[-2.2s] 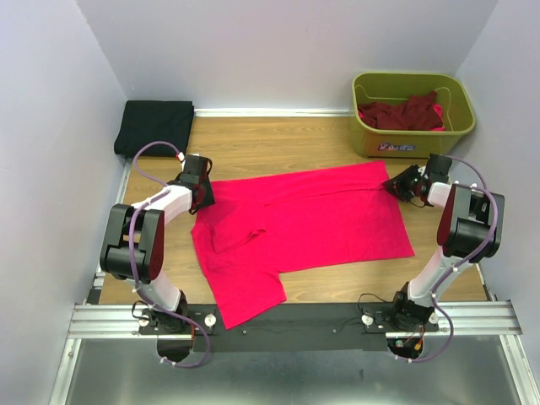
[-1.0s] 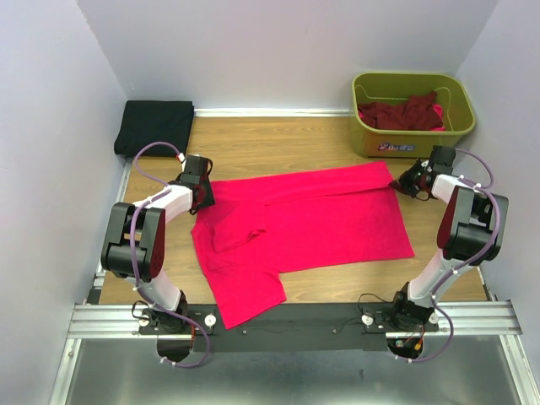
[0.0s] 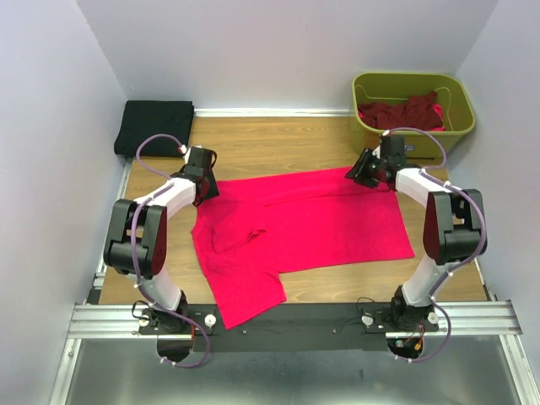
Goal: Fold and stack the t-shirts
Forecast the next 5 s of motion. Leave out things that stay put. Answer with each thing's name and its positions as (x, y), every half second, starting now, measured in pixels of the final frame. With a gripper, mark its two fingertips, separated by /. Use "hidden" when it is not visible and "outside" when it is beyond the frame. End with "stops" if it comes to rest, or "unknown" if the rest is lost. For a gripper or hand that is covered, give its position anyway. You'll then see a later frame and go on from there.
bright pink t-shirt: (294, 231) (294, 225) (294, 220) stops
robot's left gripper: (202, 196)/(212, 194) (207, 188)/(217, 185) (202, 179)/(213, 175) (192, 235)/(204, 231) (196, 245)/(207, 241) (201, 248)/(209, 245) (208, 247)/(208, 247) (207, 247)/(207, 247) (207, 246)/(207, 246) stops
robot's right gripper: (347, 176)/(355, 180) (347, 177)/(355, 182) (350, 172)/(363, 179) (362, 190)/(377, 197) (361, 202)/(377, 208) (361, 201)/(377, 207) (363, 203)/(378, 209) (383, 212)/(402, 222) (401, 234)/(415, 247) (403, 242)/(412, 252) (406, 247)/(406, 247)

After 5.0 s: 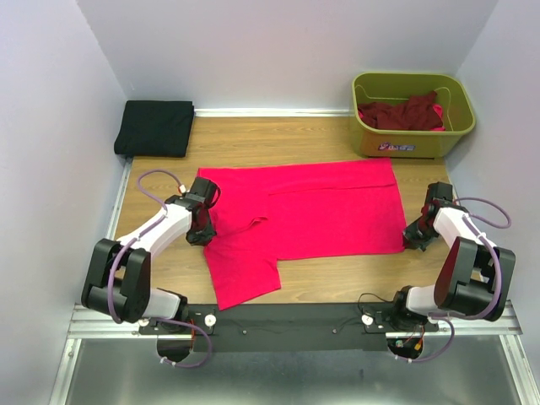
bright pink t-shirt: (294, 219) (293, 217) (292, 209) (292, 202) (293, 197) (291, 196) (290, 195) (290, 195) (291, 195) (292, 194) (295, 189)
robot's left gripper: (205, 243)/(205, 243) (202, 240)/(202, 240) (201, 227)/(201, 227) (200, 215)/(200, 215) (200, 203)/(200, 203) (200, 202)/(200, 202) (197, 205)/(203, 202) (201, 206)/(217, 202) (231, 239)/(243, 238) (239, 238)/(239, 238) (242, 183)/(242, 183)
robot's right gripper: (406, 247)/(406, 247) (408, 242)/(408, 242) (411, 221)/(411, 221) (405, 203)/(405, 203) (400, 195)/(400, 195) (397, 186)/(397, 186) (392, 186)/(398, 191) (363, 173)/(381, 180) (336, 203)/(354, 207) stops

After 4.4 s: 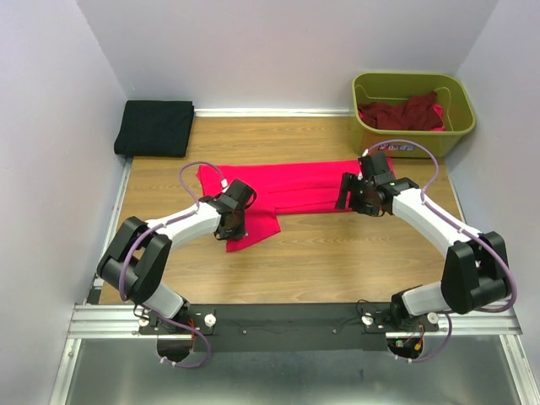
robot's left gripper: (239, 238)/(239, 238) (243, 193)/(243, 193) (243, 158)/(243, 158) (229, 161)/(237, 160) (214, 177)/(221, 175) (201, 206)/(205, 204) (198, 212)/(202, 211) (197, 214)/(201, 212) stops
robot's right gripper: (337, 206)/(357, 210) (337, 204)/(358, 208) (337, 203)/(359, 206) (339, 200)/(361, 203) (337, 197)/(358, 199) (326, 195)/(345, 194) (297, 197)/(307, 191) (294, 203)/(299, 199) (296, 193)/(296, 193) (299, 179)/(305, 173) (319, 186)/(333, 175)

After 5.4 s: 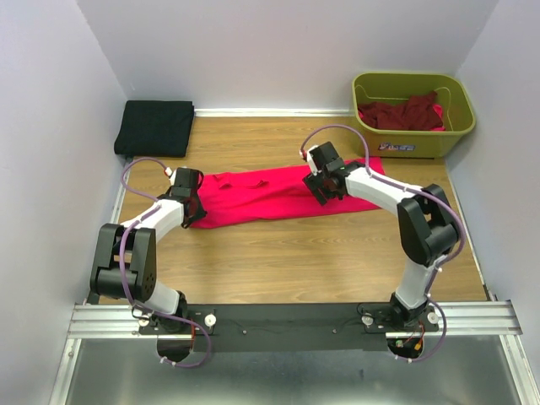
robot's left gripper: (194, 217)/(198, 215) (194, 217)/(198, 215) (191, 217)/(195, 216) (187, 219)/(193, 217) (202, 204)/(211, 202) (210, 218)/(219, 216) (210, 220)/(219, 218) (210, 220)/(218, 218) (206, 219)/(215, 217) (181, 218)/(196, 210) (185, 231)/(199, 222)
robot's right gripper: (323, 198)/(340, 185) (322, 192)/(338, 180) (330, 192)/(347, 181) (336, 215)/(356, 206) (326, 209)/(347, 199) (323, 214)/(343, 202) (323, 206)/(343, 194) (334, 191)/(353, 177) (357, 178)/(380, 171) (385, 192)/(405, 204) (392, 212)/(406, 230)

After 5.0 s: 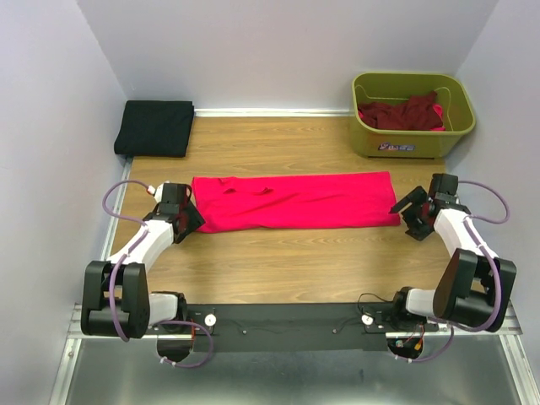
bright pink t-shirt: (293, 202) (293, 202) (293, 203) (293, 208) (293, 212) stops
robot's left gripper: (185, 231)/(199, 222) (187, 229)/(199, 218) (192, 230)/(200, 221) (189, 226)/(189, 226) (186, 233)/(187, 232) (170, 214)/(181, 203) (203, 201)/(214, 195) (214, 201)/(225, 195) stops
robot's right gripper: (392, 212)/(406, 230) (387, 214)/(396, 227) (389, 218)/(394, 226) (396, 226)/(396, 226) (398, 234)/(400, 238) (385, 202)/(398, 211) (294, 194)/(306, 189) (267, 195)/(276, 188) (260, 204)/(266, 196) (262, 202)/(262, 202) (262, 201)/(262, 201)

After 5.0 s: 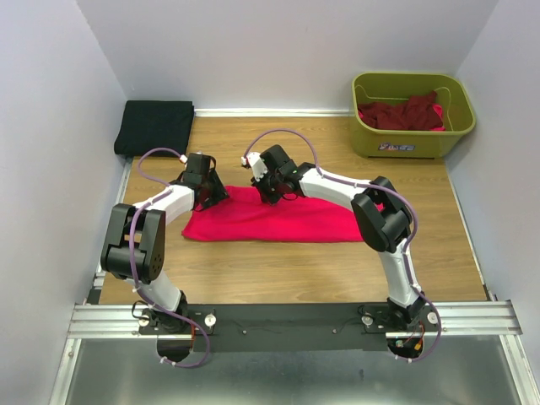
robot's left gripper: (219, 201)/(227, 196) (224, 199)/(226, 198) (220, 191)/(220, 191) (212, 174)/(212, 174) (207, 172)/(207, 172) (205, 169)/(205, 169) (205, 163)/(205, 163) (206, 173)/(206, 173) (204, 180)/(204, 180) (199, 190)/(199, 190) (200, 201)/(200, 201)
robot's right gripper: (262, 201)/(262, 201) (261, 200)/(261, 200) (261, 199)/(261, 199) (260, 188)/(260, 188) (260, 181)/(260, 181) (262, 177)/(262, 177) (262, 178)/(262, 178) (263, 182)/(263, 182) (262, 188)/(262, 188) (257, 196)/(257, 196) (256, 206)/(256, 206)

